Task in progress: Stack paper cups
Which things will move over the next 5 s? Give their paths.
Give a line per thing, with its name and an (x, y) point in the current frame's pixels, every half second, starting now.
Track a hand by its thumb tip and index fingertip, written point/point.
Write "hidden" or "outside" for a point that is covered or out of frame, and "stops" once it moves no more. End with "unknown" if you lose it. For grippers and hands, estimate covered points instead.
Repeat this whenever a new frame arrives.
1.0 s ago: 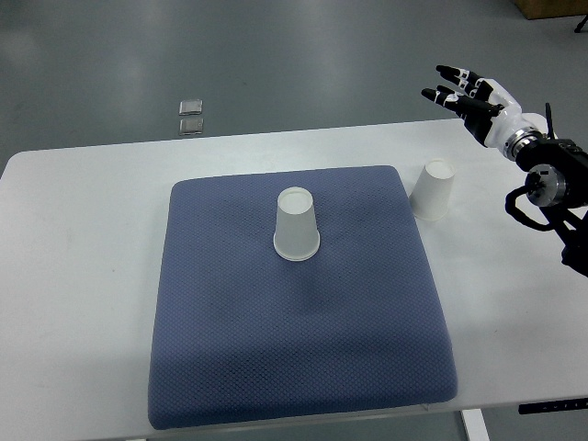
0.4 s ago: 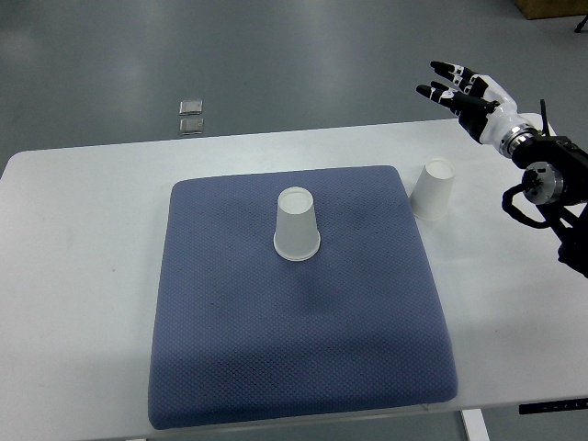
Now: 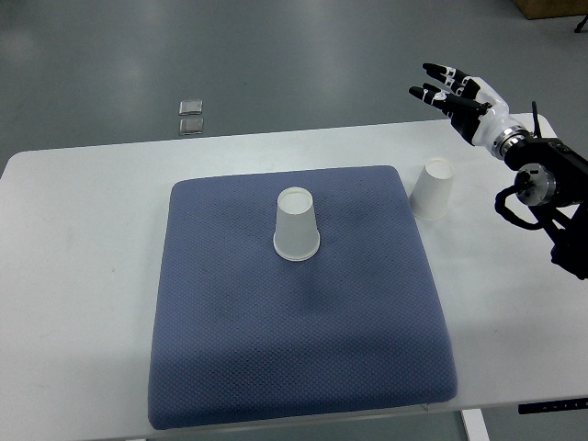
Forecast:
white paper cup: (433, 189) (433, 189) (433, 189) (433, 189) (433, 189) (433, 189) (433, 189) (433, 189) (433, 189) (424, 141) (345, 110)
black and white robot hand: (410, 91)/(424, 66) (412, 82)/(426, 56) (409, 91)/(422, 63) (413, 140)/(411, 98) (413, 177)/(399, 138) (426, 198)/(407, 163) (434, 193)/(414, 159) (441, 194)/(420, 161) (441, 192)/(422, 165) (432, 144)/(414, 115) (359, 113)/(332, 80)

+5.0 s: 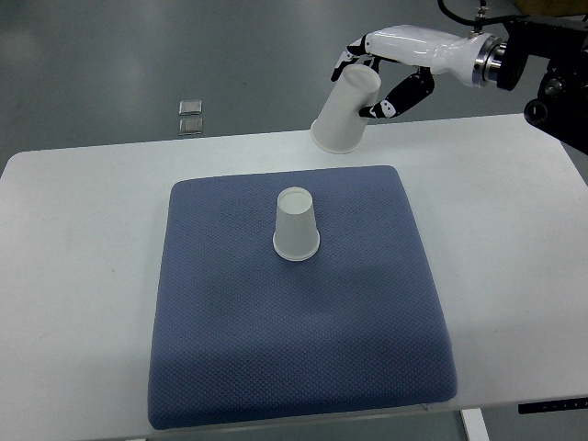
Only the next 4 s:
white paper cup: (345, 109) (291, 147) (292, 172) (297, 177) (301, 183) (302, 198) (297, 220) stops
black and white robot hand: (360, 113)/(333, 79) (308, 147)/(273, 117) (306, 172)/(270, 147) (311, 177)/(275, 153) (315, 183)/(280, 160) (320, 187)/(282, 164) (331, 177)/(294, 150) (364, 116)/(360, 81) (395, 100)/(408, 69)

